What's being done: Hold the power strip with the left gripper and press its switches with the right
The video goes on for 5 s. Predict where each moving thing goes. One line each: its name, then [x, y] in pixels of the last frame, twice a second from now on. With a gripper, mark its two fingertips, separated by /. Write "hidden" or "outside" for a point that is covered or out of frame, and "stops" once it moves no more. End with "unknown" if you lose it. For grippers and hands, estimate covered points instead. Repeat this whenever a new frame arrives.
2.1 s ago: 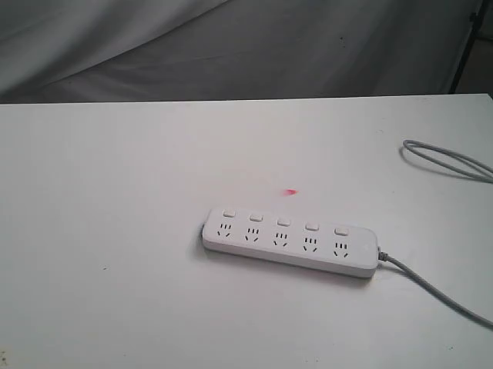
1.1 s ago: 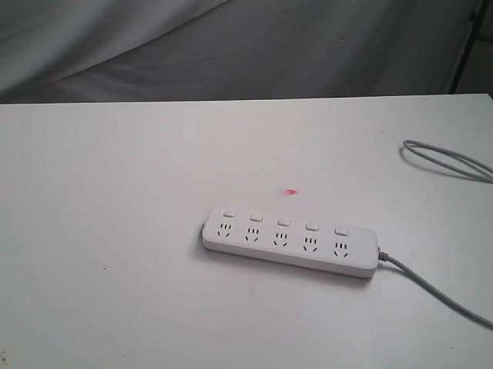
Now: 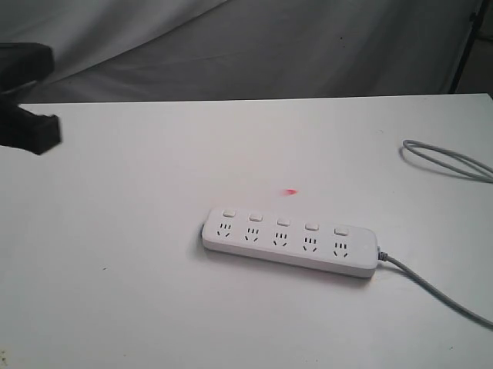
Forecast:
robot's left gripper: [148, 92]/[148, 92] [200, 139]/[200, 139] [189, 245]/[189, 245] [221, 223]/[221, 223] [240, 220]/[235, 246] [249, 209]/[232, 283] [276, 213]/[255, 280] [297, 253]/[277, 312] [292, 256]/[273, 314] [291, 266]/[274, 321] [292, 274]/[276, 323]

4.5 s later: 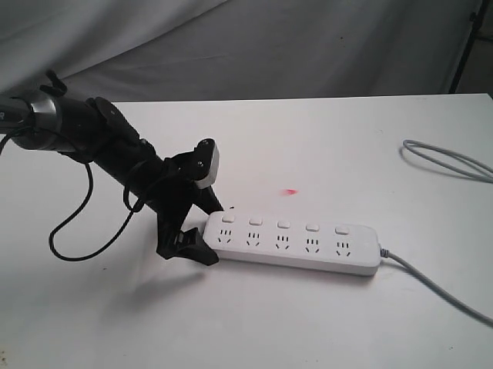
robot's right gripper: outside outside outside outside outside outside outside [463, 225]/[463, 225] [317, 226]/[317, 226] [254, 180]/[254, 180] [254, 180]/[254, 180]

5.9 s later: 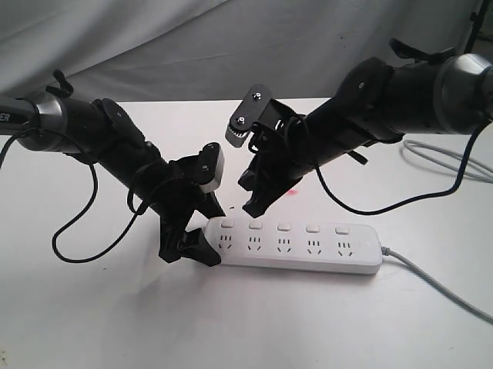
robot's right gripper: [241, 182]/[241, 182] [226, 195]/[238, 177] [216, 210]/[226, 188] [217, 220]/[224, 198] [218, 219]/[225, 196] [219, 219]/[225, 197] [221, 224]/[226, 200] [219, 223]/[224, 200] [220, 204]/[225, 179] [235, 198]/[240, 174] [239, 207]/[243, 183]

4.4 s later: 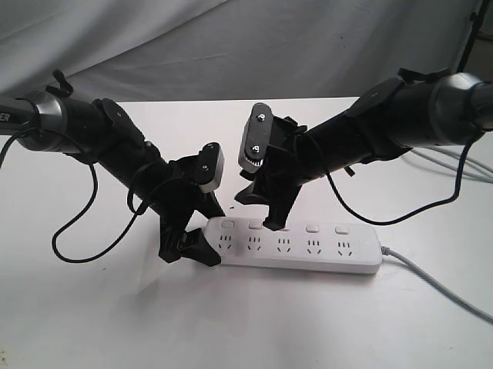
robot's right gripper: [236, 198]/[241, 174] [238, 206]/[242, 182] [247, 220]/[251, 196] [248, 217]/[253, 193] [248, 216]/[253, 192] [248, 221]/[253, 198] [249, 224]/[253, 201] [245, 227]/[250, 204] [247, 231]/[252, 208] [251, 232]/[257, 210] [255, 209]/[260, 184]

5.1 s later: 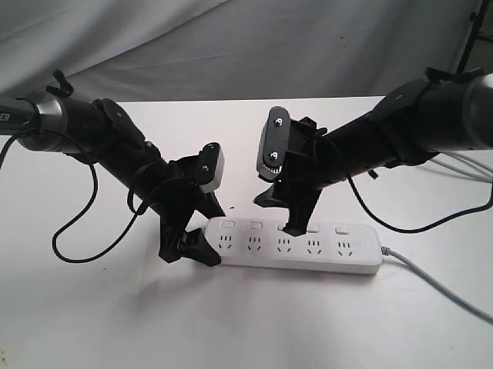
robot's right gripper: [256, 201]/[261, 176] [271, 198]/[277, 173] [277, 218]/[282, 195] [278, 227]/[282, 204] [275, 232]/[280, 209] [275, 213]/[280, 189] [281, 196]/[288, 173] [303, 220]/[309, 198] [304, 219]/[310, 197] [303, 230]/[308, 207] [307, 228]/[313, 205]

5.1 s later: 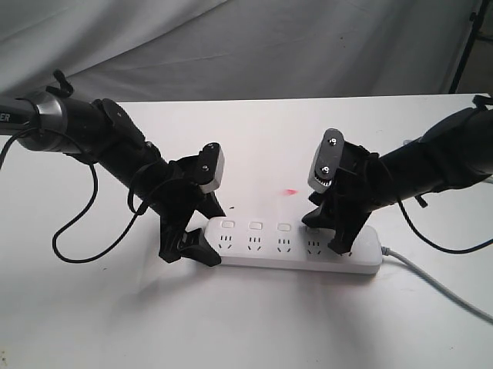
robot's right gripper: [307, 229]/[314, 206] [308, 230]/[314, 208] [312, 236]/[319, 213] [313, 206]/[320, 181] [334, 211]/[342, 188] [335, 226]/[342, 203] [338, 229]/[345, 206] [335, 233]/[343, 211] [341, 205]/[349, 180] [351, 176]/[351, 174] [403, 104]/[403, 104]

